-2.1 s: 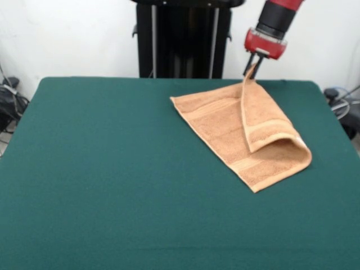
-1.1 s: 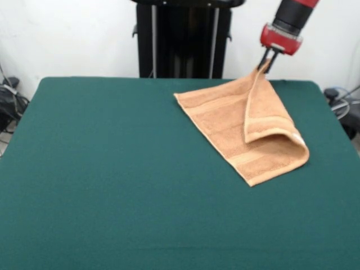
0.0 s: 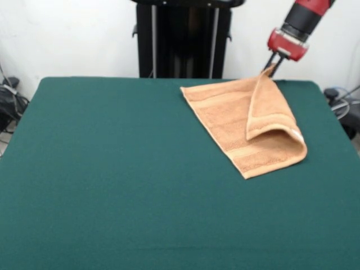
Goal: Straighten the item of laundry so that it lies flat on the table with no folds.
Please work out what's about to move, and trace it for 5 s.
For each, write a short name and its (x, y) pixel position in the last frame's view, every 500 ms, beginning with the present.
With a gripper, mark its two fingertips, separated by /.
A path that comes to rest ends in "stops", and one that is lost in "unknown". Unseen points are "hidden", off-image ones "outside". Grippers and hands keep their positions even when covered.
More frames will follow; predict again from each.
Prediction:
gripper: (264, 78)/(264, 78) (261, 84)/(248, 76) (258, 87)/(246, 79) (275, 83)/(262, 76) (293, 75)/(278, 68) (301, 62)/(286, 55) (309, 43)/(293, 36) (295, 61)/(277, 53) (273, 88)/(255, 81) (291, 93)/(272, 87) (290, 97)/(271, 92)

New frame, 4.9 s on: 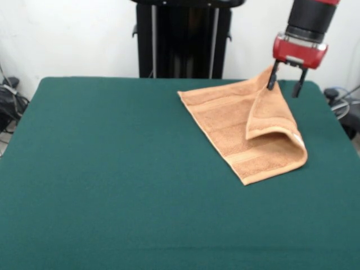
gripper: (291, 97)/(273, 91) (287, 96)/(268, 90) (291, 86)/(272, 82) (288, 91)/(268, 87) (265, 109)/(247, 105) (261, 102)/(243, 99) (258, 96)/(241, 94) (255, 99)/(238, 96) (254, 98)/(238, 95) (254, 98)/(238, 95) (252, 96)/(235, 94)

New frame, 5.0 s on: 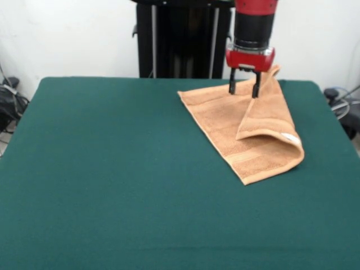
gripper: (252, 97)/(235, 94) (252, 95)/(235, 92) (250, 98)/(234, 95) (250, 98)/(235, 95) (250, 99)/(234, 97) (250, 99)/(234, 98) (253, 99)/(237, 97) (252, 100)/(237, 100) (253, 100)/(237, 99) (254, 100)/(238, 100) (267, 101)/(250, 102)

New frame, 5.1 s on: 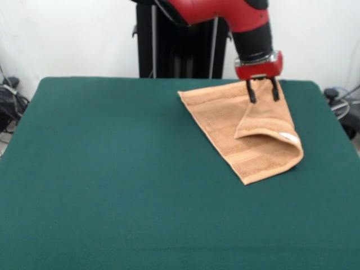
gripper: (275, 100)/(258, 102) (285, 98)/(267, 102) (286, 97)/(269, 101) (290, 101)/(274, 105) (287, 91)/(269, 96) (273, 83)/(255, 88) (272, 80)/(256, 86) (274, 80)/(258, 85) (274, 80)/(257, 85) (273, 82)/(257, 87) (278, 81)/(263, 87)

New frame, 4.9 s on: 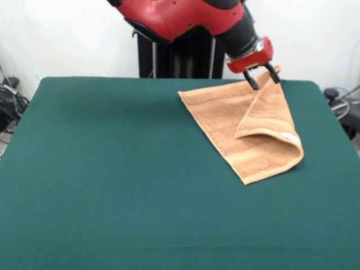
gripper: (277, 81)/(261, 87) (276, 82)/(261, 88) (258, 96)/(243, 100) (255, 107)/(240, 111) (255, 110)/(241, 114) (257, 110)/(243, 114) (257, 109)/(243, 114) (257, 109)/(243, 114) (259, 108)/(245, 113) (267, 106)/(253, 111) (272, 105)/(259, 111)

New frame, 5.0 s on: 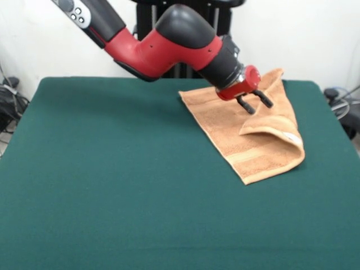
orange towel: (251, 123) (251, 123) (251, 123) (253, 124) (260, 125) (269, 128) (273, 129) stops
gripper: (271, 106)/(258, 111) (274, 106)/(261, 112) (275, 105)/(261, 112) (275, 105)/(261, 112) (284, 105)/(270, 112) (301, 106)/(287, 115) (304, 106)/(290, 115) (304, 107)/(289, 115) (292, 109)/(276, 117) (278, 113)/(262, 120) (282, 113)/(267, 120)

